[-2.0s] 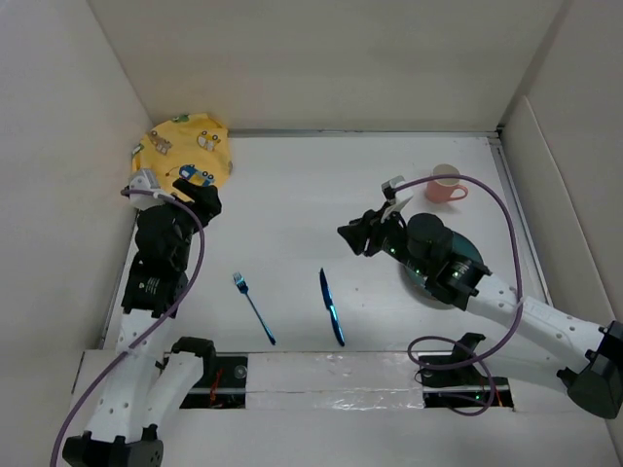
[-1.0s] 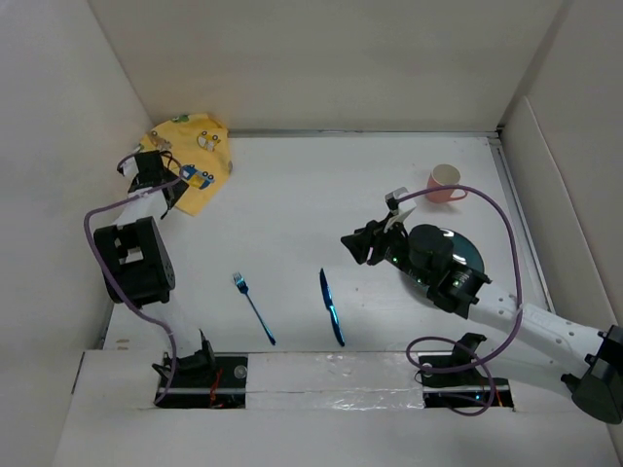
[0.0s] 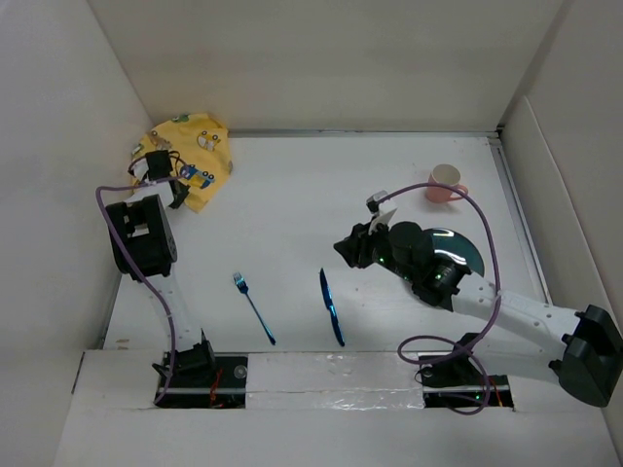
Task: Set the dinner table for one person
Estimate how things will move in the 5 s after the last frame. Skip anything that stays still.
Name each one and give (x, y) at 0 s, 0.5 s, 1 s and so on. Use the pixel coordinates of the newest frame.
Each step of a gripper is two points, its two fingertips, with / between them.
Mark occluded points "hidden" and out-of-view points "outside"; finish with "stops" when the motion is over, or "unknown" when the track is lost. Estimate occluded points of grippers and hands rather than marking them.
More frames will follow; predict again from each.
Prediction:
yellow car-print cloth placemat: (182, 161) (236, 176) (285, 197) (285, 197) (285, 197) (285, 197) (288, 198) (297, 198) (310, 189) (290, 135) (308, 187)
robot's left gripper: (182, 199)/(184, 197) (281, 188)/(283, 186) (298, 198)/(317, 189) (253, 225)/(270, 214) (249, 243)/(266, 233) (254, 260)/(274, 251) (263, 264)/(280, 257) (269, 255)/(283, 249) (291, 246)/(294, 246) (223, 72)/(226, 70) (222, 237)/(246, 227)
robot's right gripper: (334, 243)/(342, 239) (334, 236)/(351, 229) (355, 225)/(355, 225) (345, 205)/(358, 207) (346, 203)/(361, 204) (352, 203)/(352, 203) (352, 195)/(352, 195) (361, 179)/(361, 179) (367, 174)/(367, 174) (372, 83)/(372, 83) (386, 216)/(386, 216)

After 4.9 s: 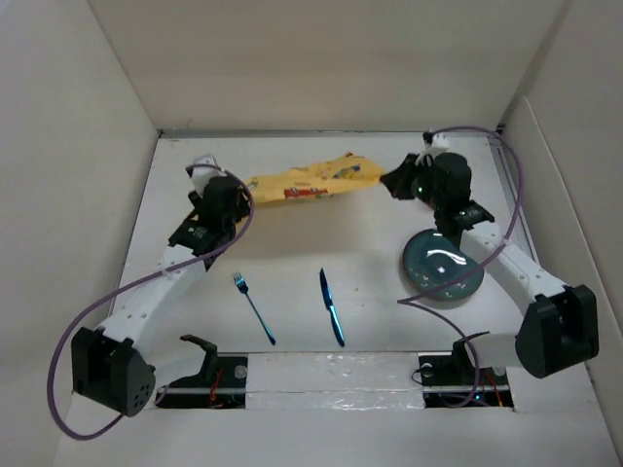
yellow car-print cloth placemat: (307, 182) (311, 204) (311, 207) (311, 207) (311, 207) (311, 207) (311, 207) (310, 207) (308, 209) (296, 217) (346, 196)
robot's left gripper: (220, 206)/(238, 198) (220, 235)/(243, 219) (216, 255)/(236, 239) (211, 253)/(220, 244) (216, 242)/(218, 240) (207, 243)/(214, 235) (205, 253)/(217, 242) (210, 241)/(212, 239) (208, 225)/(210, 223) (195, 179)/(197, 176) (196, 73)/(199, 70)
robot's right gripper: (382, 175)/(382, 175) (389, 226)/(389, 226) (390, 228)/(390, 228) (384, 230)/(384, 230) (382, 226)/(382, 226) (379, 228)/(379, 228) (378, 228)/(378, 228) (380, 222)/(380, 222) (380, 224)/(380, 224) (381, 180)/(381, 180) (384, 82)/(384, 82)

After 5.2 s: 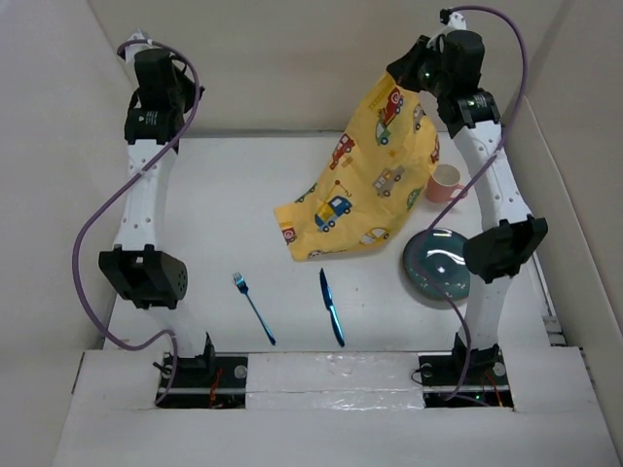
yellow car-print cloth placemat: (368, 186) (369, 192) (369, 197) (370, 196) (361, 189) (334, 161) (310, 141) (311, 205) (312, 215) stops
robot's left gripper: (196, 86)/(198, 84) (282, 210)/(300, 204) (294, 192)/(310, 188) (297, 192)/(306, 191) (297, 193)/(299, 193) (242, 107)/(245, 106) (172, 127)/(175, 124) (211, 253)/(213, 250) (209, 254)/(211, 251) (201, 263)/(212, 247) (222, 213)/(233, 207)
robot's right gripper: (387, 66)/(387, 66) (389, 115)/(389, 115) (395, 122)/(395, 122) (412, 119)/(412, 119) (420, 120)/(420, 120) (412, 102)/(412, 102) (410, 112)/(410, 112) (400, 225)/(400, 225) (405, 255)/(405, 255) (404, 255)/(408, 257) (436, 225)/(454, 235)

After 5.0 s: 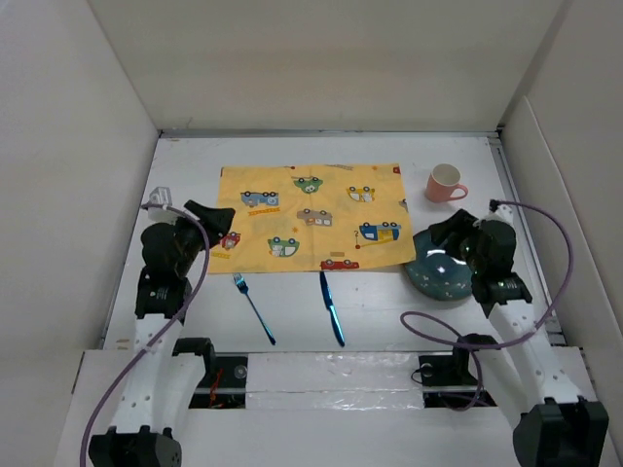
dark teal plate: (443, 264) (447, 264) (442, 264) (443, 264) (445, 259) (456, 248) (412, 225) (340, 218) (304, 208) (299, 215) (301, 219)
robot's left gripper: (220, 217)/(231, 209) (230, 233)/(246, 236) (232, 239)/(248, 244) (230, 239)/(246, 243) (227, 239)/(244, 242) (227, 238)/(242, 241) (225, 237)/(240, 238) (227, 235)/(244, 234) (220, 232)/(237, 232) stops
robot's right gripper: (431, 225)/(448, 234) (472, 262)/(482, 282) (484, 263)/(493, 285) (470, 267)/(479, 285) (472, 271)/(473, 276) (497, 268)/(497, 268) (457, 230)/(457, 230) (361, 212)/(361, 212) (334, 193)/(334, 193) (328, 205)/(328, 205) (327, 208)/(335, 214)

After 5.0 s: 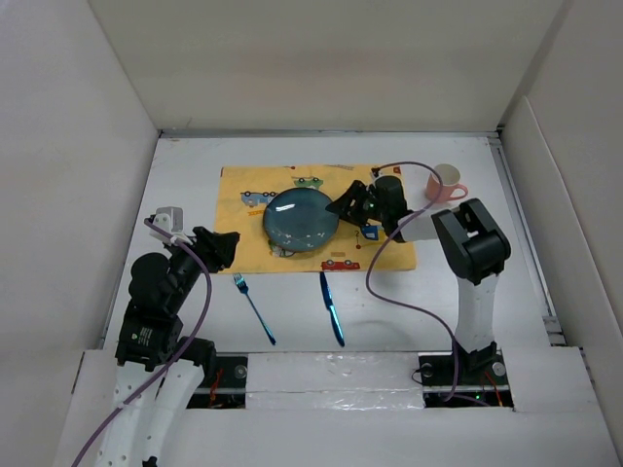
pink mug: (445, 184) (445, 184) (445, 184) (445, 183) (434, 178) (387, 162) (388, 167) stops
robot's right gripper: (327, 208)/(335, 214) (363, 183)/(363, 183) (458, 156)/(471, 166) (460, 180)/(462, 181) (444, 168)/(445, 169) (400, 157)/(400, 157) (402, 163)/(402, 163) (400, 150)/(413, 154) (326, 248)/(326, 248) (331, 321)/(346, 315) (326, 318)/(335, 314)

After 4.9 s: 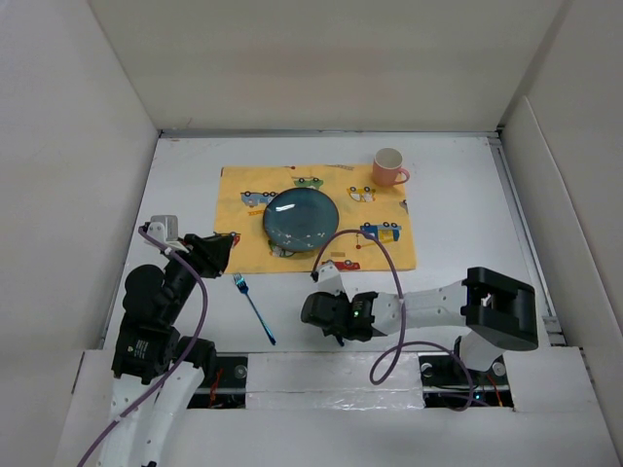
metallic blue knife: (331, 306) (327, 307) (336, 314) (346, 283) (359, 224) (362, 214) stops
robot's left gripper: (222, 234)/(232, 234) (222, 234)/(231, 234) (221, 234)/(231, 234) (221, 234)/(231, 234) (221, 234)/(231, 234) (221, 234)/(231, 234) (218, 233)/(229, 232) (222, 241)/(233, 236) (228, 268)/(240, 262) (246, 291)/(260, 284) (247, 300)/(259, 293)
robot's right gripper: (326, 319)/(336, 315) (325, 313)/(334, 310) (338, 318)/(340, 318) (342, 301)/(344, 300) (361, 218)/(363, 218) (364, 213)/(365, 213) (360, 215)/(368, 216) (361, 209)/(361, 209) (365, 224)/(370, 223) stops

